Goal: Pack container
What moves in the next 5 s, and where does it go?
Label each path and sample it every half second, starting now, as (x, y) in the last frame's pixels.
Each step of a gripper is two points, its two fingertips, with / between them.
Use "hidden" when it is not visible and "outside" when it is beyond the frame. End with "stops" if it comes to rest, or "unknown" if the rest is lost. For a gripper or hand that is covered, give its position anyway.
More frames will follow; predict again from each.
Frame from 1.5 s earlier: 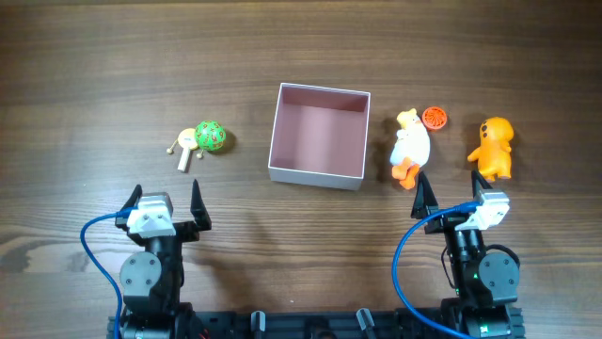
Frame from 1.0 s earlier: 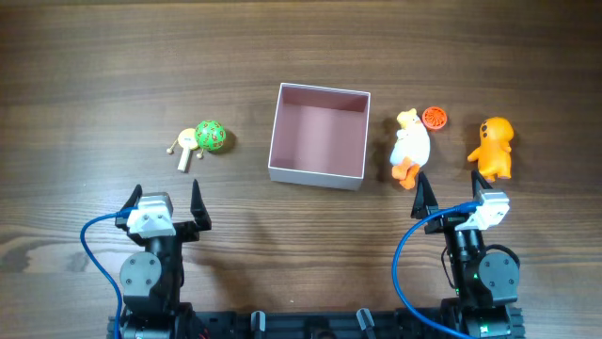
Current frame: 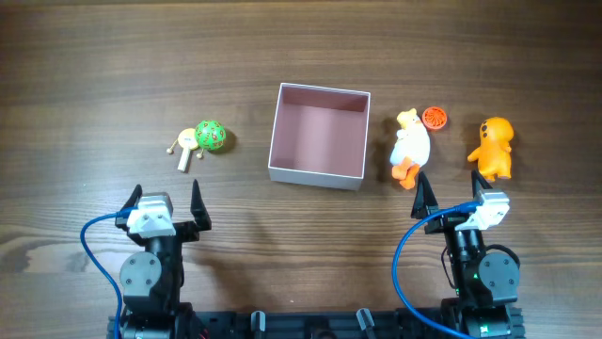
white plush duck: (410, 148) (410, 148) (410, 148) (410, 148) (410, 148) (410, 148) (410, 148) (405, 141) (379, 106) (305, 136) (322, 160)
robot's right gripper: (424, 174)/(472, 172) (424, 174)/(472, 172) (424, 174)/(472, 172) (424, 174)/(472, 172) (425, 176)/(470, 177) (433, 114)/(485, 127) (395, 130)/(438, 135) (418, 154)/(420, 154) (375, 108)/(378, 108) (307, 139)/(310, 138) (324, 161)/(328, 160)

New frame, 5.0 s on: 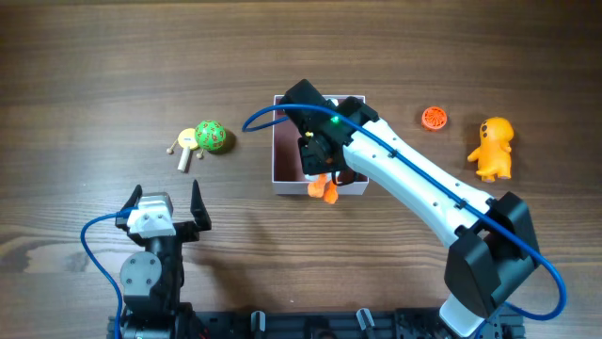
white plush duck: (322, 160) (322, 150) (323, 140) (302, 139) (298, 146) stops
orange dinosaur toy: (493, 149) (493, 149) (493, 149) (493, 149) (493, 149) (493, 149) (493, 149) (493, 149) (493, 149) (493, 149) (461, 141)
robot's right gripper: (324, 161)/(328, 160) (320, 127)/(325, 126) (322, 140)/(326, 139) (304, 139)/(308, 138) (288, 153)/(313, 150) (291, 143)/(333, 137) (473, 117)/(520, 146) (481, 135)/(523, 159) (483, 146)/(512, 164) (481, 138)/(516, 157) (501, 150)/(503, 151)

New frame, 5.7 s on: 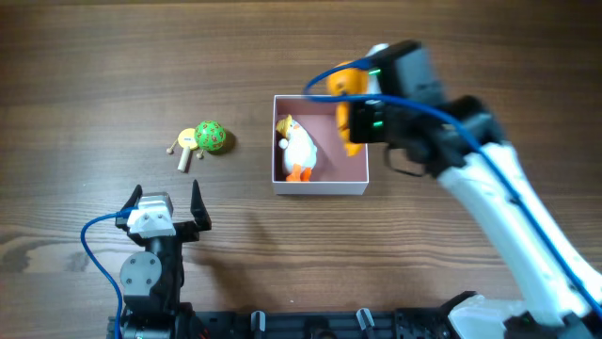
orange dinosaur toy: (353, 107) (340, 148) (342, 151) (344, 154) stops
robot's right gripper: (351, 116)/(354, 116) (337, 152)/(339, 152) (346, 160)/(349, 160) (341, 161)/(360, 161) (323, 132)/(357, 129) (427, 76)/(476, 93) (420, 104)/(463, 115) (412, 113)/(454, 119) (416, 121)/(447, 124) (415, 116)/(447, 119) (414, 118)/(442, 121)

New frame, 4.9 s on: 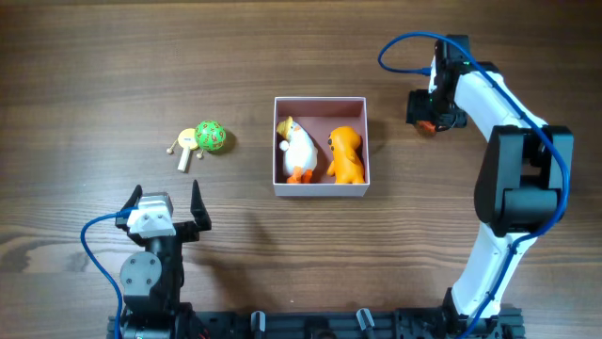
small orange disc: (428, 121) (429, 121) (430, 120) hidden hidden hidden hidden (316, 123) stops
robot's left gripper: (142, 186)/(194, 182) (142, 186)/(194, 182) (142, 186)/(194, 182) (142, 186)/(194, 182) (142, 186)/(194, 182) (142, 186)/(194, 182) (142, 186)/(194, 182) (142, 186)/(194, 182) (161, 181)/(211, 185) (216, 185)/(256, 213) (183, 134)/(231, 129)
robot's right gripper: (413, 118)/(444, 121) (418, 119)/(437, 121) (419, 103)/(440, 104) (323, 114)/(345, 106) (304, 132)/(324, 124) (304, 133)/(336, 125) (385, 84)/(438, 88) (455, 88)/(506, 107) stops

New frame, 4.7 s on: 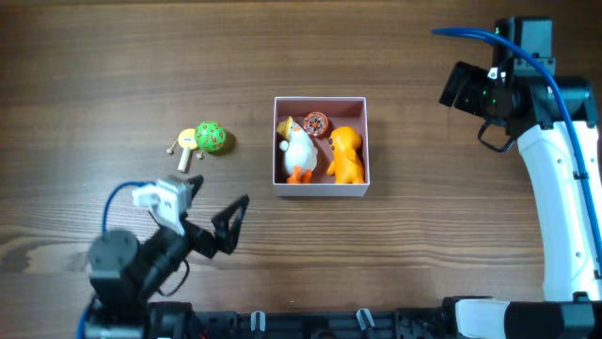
green patterned ball: (210, 136) (210, 136) (210, 136) (210, 136) (204, 135) (296, 149) (333, 158) (324, 161) (323, 165) (322, 169) (321, 172)
robot's left gripper: (201, 176)/(245, 195) (180, 121)/(226, 113) (185, 127)/(227, 121) (193, 136)/(223, 133) (202, 131)/(210, 130) (298, 112)/(308, 115) (337, 161)/(346, 164) (318, 157)/(336, 161) (306, 158)/(347, 166) (181, 132)/(232, 126) (157, 163)/(199, 151)

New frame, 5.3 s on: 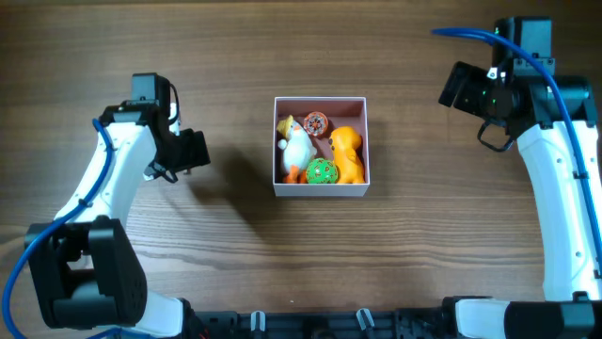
yellow wooden rattle drum: (184, 148) (184, 148) (184, 148) (184, 148) (184, 148) (207, 133) (245, 109) (317, 116) (333, 122) hidden (321, 135)
robot's left gripper: (169, 168)/(204, 160) (176, 172)/(205, 168) (180, 169)/(206, 166) (180, 162)/(198, 160) (185, 161)/(192, 160) (185, 160)/(188, 159) (226, 116)/(228, 116) (318, 136)/(320, 137) (326, 140)/(329, 141) (309, 140)/(333, 149) (160, 78)/(209, 76)

